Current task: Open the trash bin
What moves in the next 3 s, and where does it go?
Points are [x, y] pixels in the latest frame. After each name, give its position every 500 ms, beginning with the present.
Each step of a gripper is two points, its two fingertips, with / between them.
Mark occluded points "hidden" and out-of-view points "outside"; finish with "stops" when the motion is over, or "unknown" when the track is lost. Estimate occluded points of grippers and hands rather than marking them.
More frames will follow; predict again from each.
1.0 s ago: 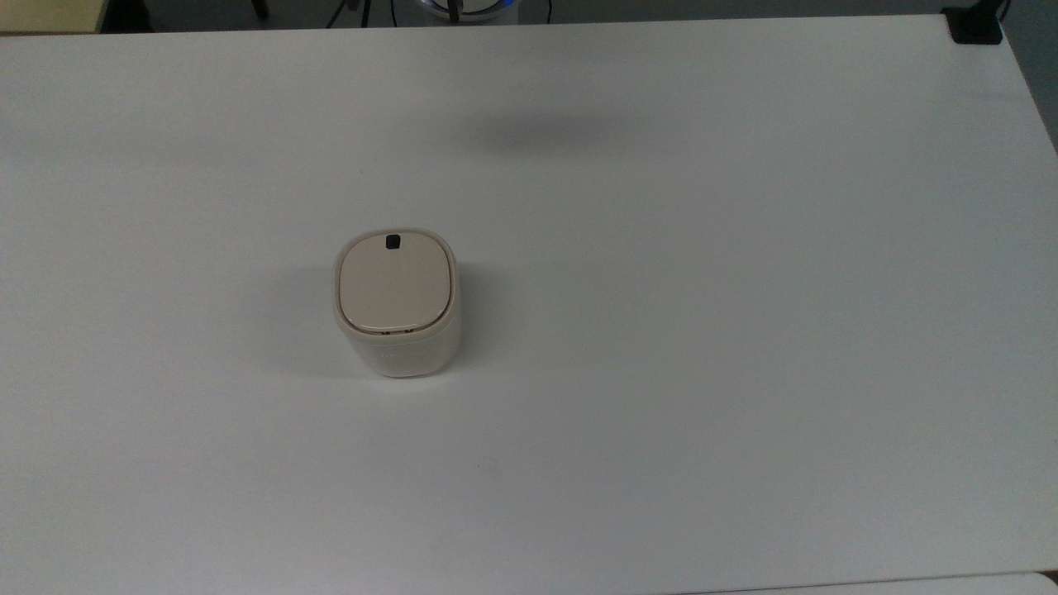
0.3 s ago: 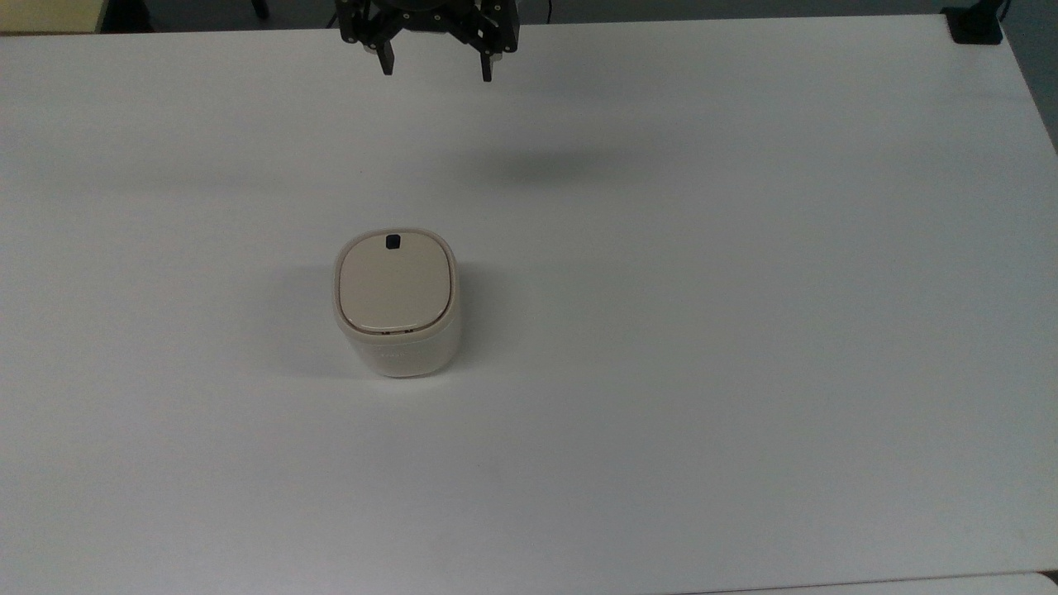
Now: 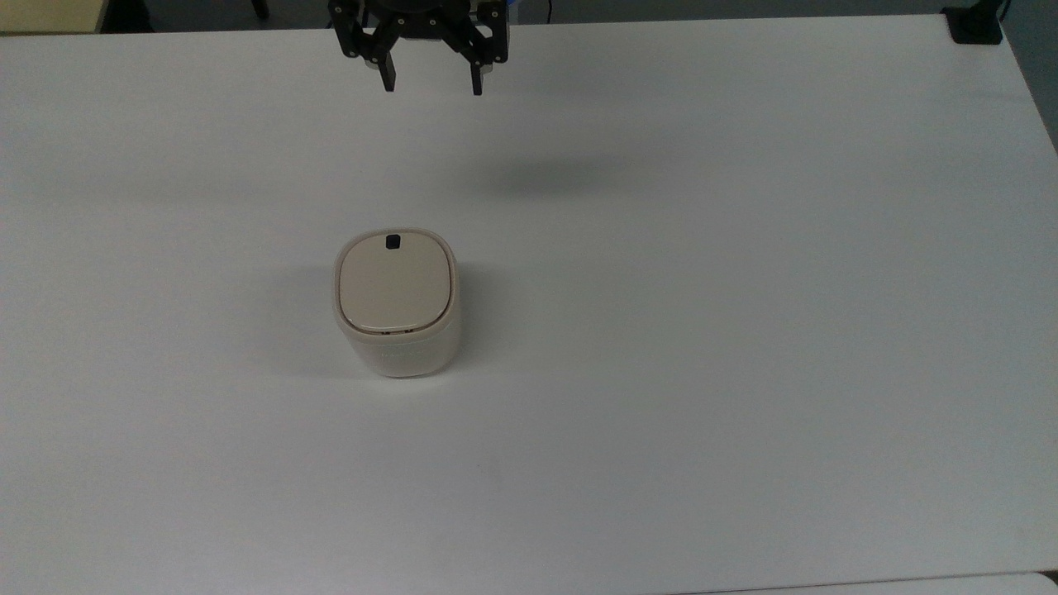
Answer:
gripper: [396, 88]/[476, 91] [426, 142]/[428, 142] [414, 213]/[415, 213] [414, 244]/[415, 244] [412, 250]/[413, 250] [405, 244]/[408, 244] [378, 103]/[433, 103]

